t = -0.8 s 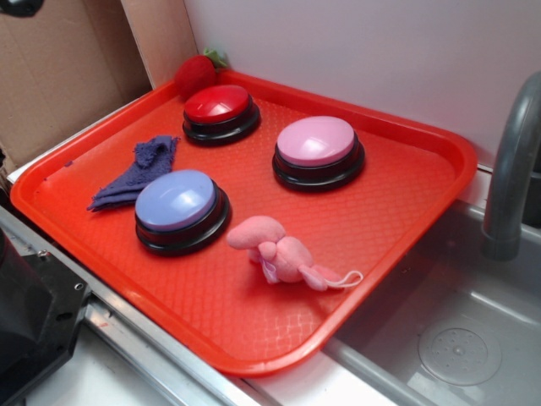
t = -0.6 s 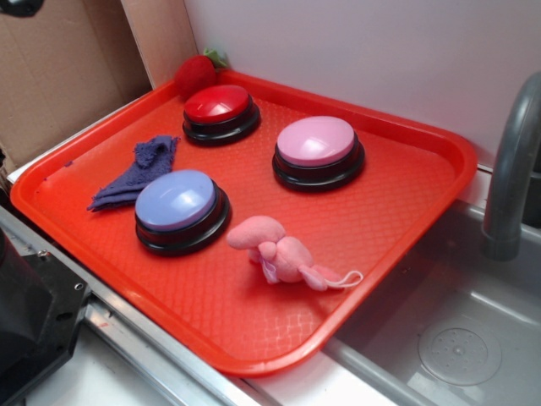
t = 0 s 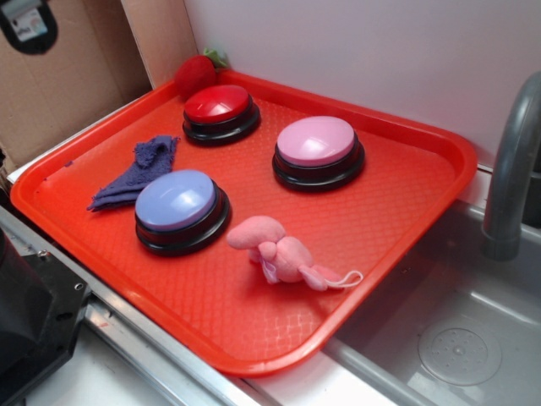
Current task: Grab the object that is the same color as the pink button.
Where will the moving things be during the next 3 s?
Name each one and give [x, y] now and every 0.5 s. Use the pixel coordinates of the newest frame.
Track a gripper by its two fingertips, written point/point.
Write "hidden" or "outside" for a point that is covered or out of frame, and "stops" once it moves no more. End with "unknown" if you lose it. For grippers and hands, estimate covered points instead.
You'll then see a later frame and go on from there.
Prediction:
pink plush bunny: [282, 255] [282, 255] [282, 255] [282, 255] [284, 255] [233, 179] [183, 103]
robot's right gripper: [40, 15]/[52, 43] [146, 75]/[115, 124] [233, 160]/[192, 217] [289, 214]/[254, 273] [299, 243]/[268, 294] [277, 240]/[262, 276] [187, 123]/[194, 145]

